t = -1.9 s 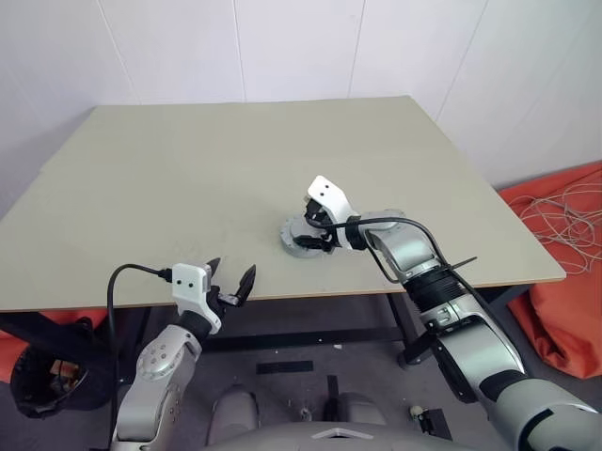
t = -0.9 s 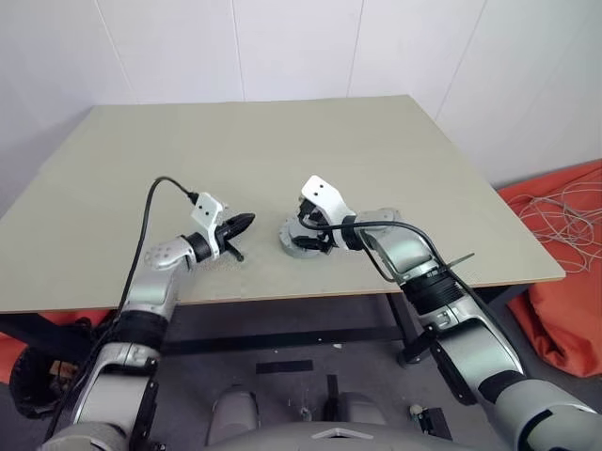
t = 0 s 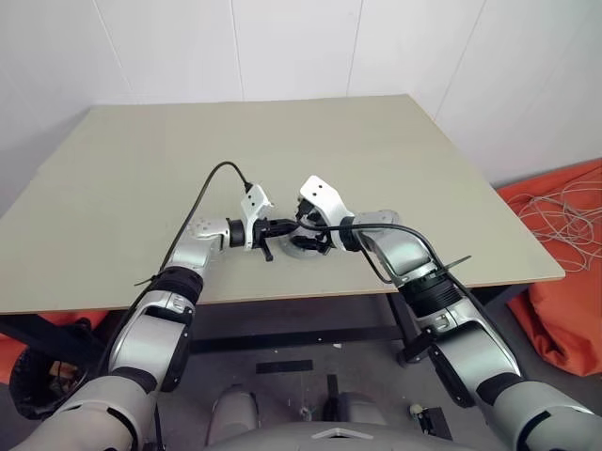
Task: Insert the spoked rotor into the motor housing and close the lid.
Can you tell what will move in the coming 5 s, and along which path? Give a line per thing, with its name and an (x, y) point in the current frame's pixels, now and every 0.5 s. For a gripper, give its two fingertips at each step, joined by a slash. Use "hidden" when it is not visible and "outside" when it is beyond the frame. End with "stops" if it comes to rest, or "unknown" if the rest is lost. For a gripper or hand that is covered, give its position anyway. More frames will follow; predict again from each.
grey round motor housing with lid: (302, 237) (303, 236) (304, 236) (305, 236) (308, 236) (312, 237) (316, 237) (317, 238) (317, 238) (314, 237) (309, 236)
left gripper: (295, 223)/(300, 225) (298, 224)/(303, 226) (300, 226)/(305, 227) (302, 227)/(307, 228) (303, 227)/(308, 229) (305, 228)/(309, 229) (309, 228)/(313, 230) (309, 228)/(313, 230) (309, 228)/(313, 230) (309, 227)/(313, 229) (309, 224)/(312, 225)
right gripper: (290, 240)/(303, 217) (286, 240)/(301, 216) (283, 240)/(299, 216) (286, 242)/(302, 216) (305, 244)/(325, 218) (327, 228)/(350, 216) (320, 220)/(332, 222) (322, 226)/(342, 235) (317, 227)/(339, 243) (318, 220)/(333, 246) (309, 241)/(314, 254)

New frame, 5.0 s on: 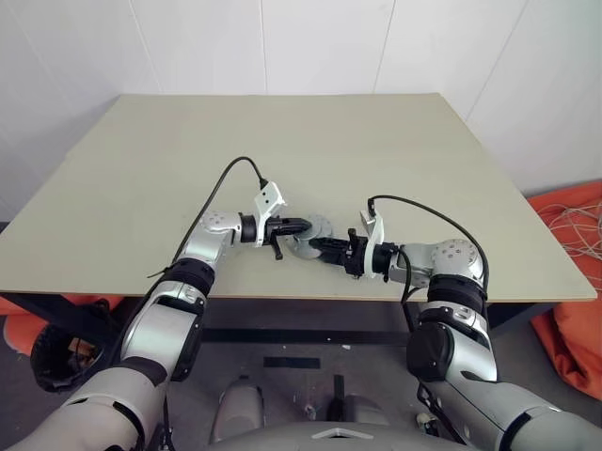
grey round motor housing with lid: (309, 236) (309, 236) (313, 231) (305, 205) (276, 189) (268, 213) (261, 230) (260, 232) (252, 233) (202, 225) (152, 216)
left gripper: (309, 224)/(312, 225) (309, 224)/(312, 225) (303, 197)/(307, 197) (253, 232)/(251, 240) (244, 210)/(249, 226) (248, 206)/(253, 226) (251, 205)/(255, 226) (253, 211)/(253, 224) (245, 214)/(244, 226) (193, 207)/(194, 221) (140, 202)/(145, 216)
right gripper: (309, 241)/(314, 254) (309, 241)/(315, 254) (311, 236)/(318, 250) (304, 211)/(310, 226) (277, 197)/(284, 214) (271, 224)/(280, 239) (265, 244)/(276, 257) (264, 245)/(276, 258) (274, 224)/(281, 243) (281, 216)/(289, 240) (282, 218)/(293, 242)

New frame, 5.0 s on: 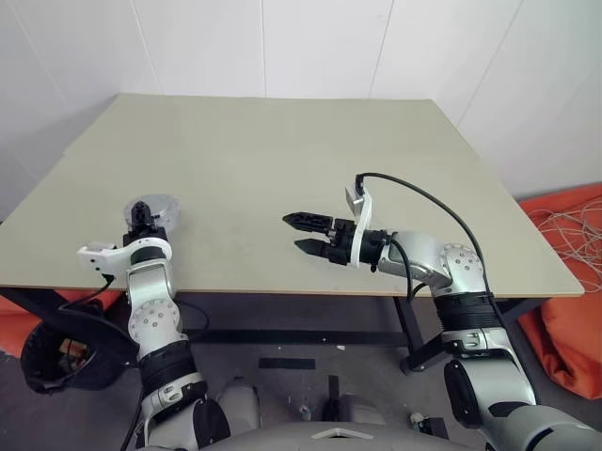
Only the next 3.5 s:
grey round motor housing with lid: (152, 216) (147, 235) (150, 238) (150, 246) (148, 253) stops
left gripper: (140, 202)/(145, 216) (134, 222)/(139, 234) (136, 220)/(141, 237) (141, 227)/(144, 245) (159, 236)/(165, 250) (196, 238)/(215, 239) (210, 232)/(241, 229) (198, 228)/(235, 233)
right gripper: (282, 218)/(293, 242) (299, 219)/(315, 241) (294, 211)/(305, 217) (293, 219)/(312, 218) (293, 228)/(316, 221) (297, 239)/(319, 228) (305, 243)/(331, 228) (329, 234)/(361, 217)

